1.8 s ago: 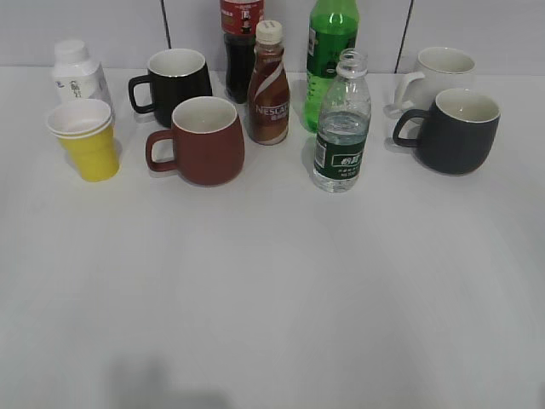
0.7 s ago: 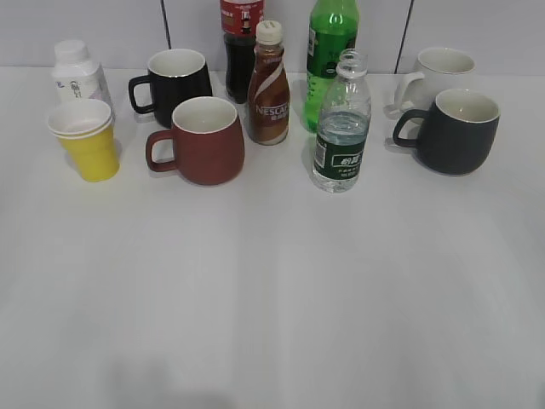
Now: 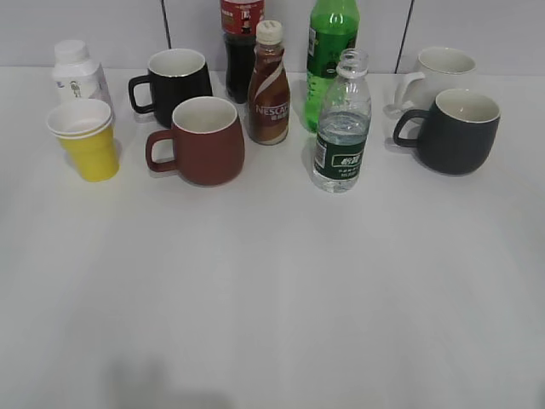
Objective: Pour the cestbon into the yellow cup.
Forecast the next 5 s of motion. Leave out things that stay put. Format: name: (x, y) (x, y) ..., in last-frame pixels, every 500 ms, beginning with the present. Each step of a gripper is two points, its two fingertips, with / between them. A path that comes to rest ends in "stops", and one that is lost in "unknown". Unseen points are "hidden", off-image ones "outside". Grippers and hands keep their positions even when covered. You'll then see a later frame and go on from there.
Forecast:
yellow paper cup: (85, 139) (85, 139) (85, 139) (85, 139) (85, 139) (85, 138) (86, 135) (89, 141) (96, 159) (86, 174) (81, 185)
robot's left gripper: outside outside outside (19, 150)/(58, 155) (32, 170)/(81, 177) (61, 164)/(105, 171) (81, 134)/(122, 141) (99, 132)/(122, 137) (101, 161)/(124, 169) (79, 177)/(108, 188) (91, 181)/(121, 196)
robot's right gripper: outside outside (514, 76)/outside (441, 115)/(487, 100) (440, 93)/(486, 82) (442, 78)/(489, 70) (432, 95)/(476, 87) (428, 93)/(473, 84) (412, 99)/(455, 85) (412, 99)/(455, 85) (386, 133)/(424, 118)

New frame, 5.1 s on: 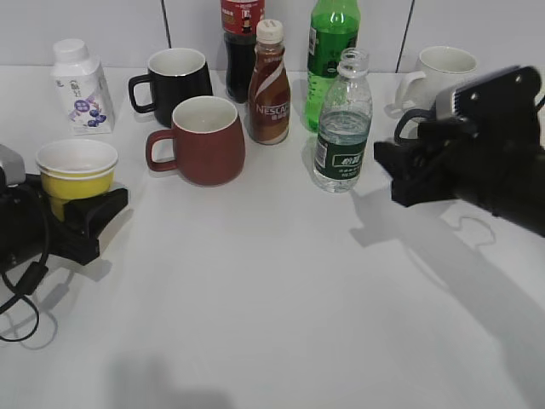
yellow paper cup: (81, 185) (94, 190) (121, 183) (168, 167) (199, 170) (230, 172) (258, 173) (267, 170) (276, 167) (280, 168) (280, 170)
clear Cestbon water bottle: (342, 124) (342, 124) (343, 124) (344, 119) (343, 107) (342, 95) (341, 86) (344, 93) (347, 100) (349, 100) (351, 97)
robot's left gripper: (92, 181)/(120, 196) (111, 188)/(134, 206) (139, 180)/(160, 201) (189, 153)/(210, 178) (212, 164)/(232, 186) (221, 168)/(241, 190) (277, 166)/(296, 191) (280, 165)/(299, 188) (297, 161)/(316, 185) (298, 162)/(317, 186) (297, 165)/(316, 188)
robot's right gripper: (381, 149)/(417, 133) (373, 154)/(411, 136) (334, 150)/(375, 129) (316, 140)/(354, 122) (315, 133)/(343, 120) (314, 127)/(340, 105) (312, 105)/(334, 70) (318, 115)/(332, 75) (320, 115)/(330, 74) (324, 113)/(330, 71) (326, 110)/(330, 69)

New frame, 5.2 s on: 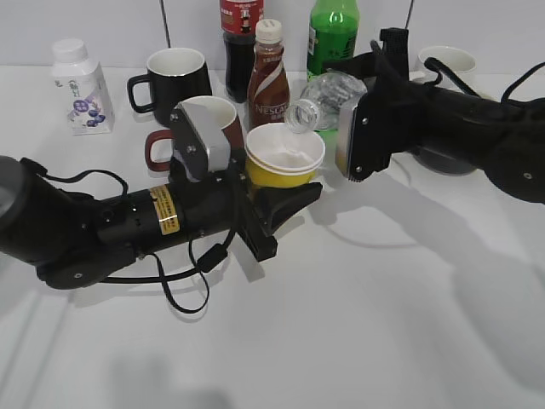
yellow paper cup: (280, 171) (282, 173) (283, 175) (284, 176) (284, 176) (284, 176) (284, 176) (283, 174) (280, 169) (274, 163) (235, 140)
clear Cestbon water bottle: (352, 96) (353, 91) (353, 86) (354, 84) (354, 82) (354, 81) (353, 80) (352, 80) (348, 77) (345, 66) (362, 58)
robot's left gripper: (297, 166)/(315, 189) (297, 167)/(315, 189) (300, 171)/(317, 193) (301, 171)/(318, 194) (301, 171)/(318, 193) (301, 171)/(318, 193) (301, 171)/(317, 194) (301, 172)/(317, 194) (296, 165)/(314, 186) (296, 160)/(314, 181) (257, 138)/(276, 157)
robot's right gripper: (327, 107)/(330, 66) (328, 99)/(330, 58) (329, 94)/(330, 53) (331, 90)/(332, 50) (330, 85)/(331, 45) (330, 84)/(331, 44) (330, 84)/(330, 44) (330, 84)/(331, 43) (323, 86)/(336, 43) (311, 85)/(338, 55) (327, 75)/(358, 60)

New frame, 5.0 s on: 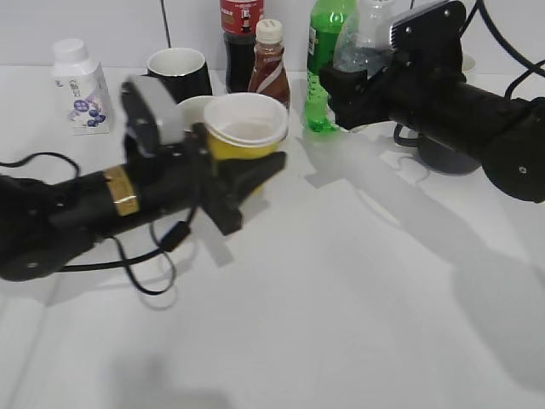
yellow paper cup: (244, 143) (134, 104) (86, 99) (92, 119) (103, 130) stops
clear Cestbon water bottle: (362, 57) (363, 67) (364, 73) (364, 76) (364, 77) (364, 77) (364, 77) (364, 77) (355, 93) (348, 112) (347, 112)
robot's left gripper: (264, 138)/(282, 159) (152, 97)/(175, 111) (93, 90)/(118, 97) (100, 116)/(124, 121) (113, 129)/(135, 133) (111, 129)/(138, 134) (107, 135)/(141, 143) (92, 153)/(129, 160) (55, 144)/(98, 152) (36, 107)/(83, 118) (19, 80)/(66, 87)
robot's right gripper: (327, 75)/(358, 59) (328, 81)/(359, 68) (330, 88)/(361, 75) (331, 90)/(362, 78) (331, 92)/(362, 79) (331, 92)/(362, 78) (331, 92)/(362, 78) (331, 92)/(362, 78) (325, 105)/(355, 91) (317, 126)/(346, 113) (322, 139)/(361, 124)

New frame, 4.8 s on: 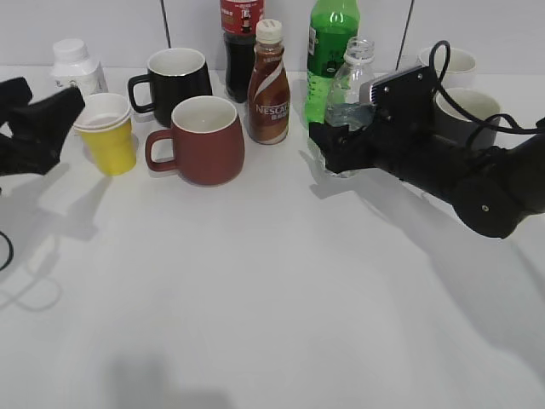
robot's left gripper: (27, 88)/(74, 96) (6, 63)/(57, 69) outside outside outside outside outside outside outside stops
robot's right gripper: (314, 130)/(352, 113) (335, 158)/(376, 146) (355, 200)/(393, 189) (415, 131)/(461, 112) outside outside outside stops

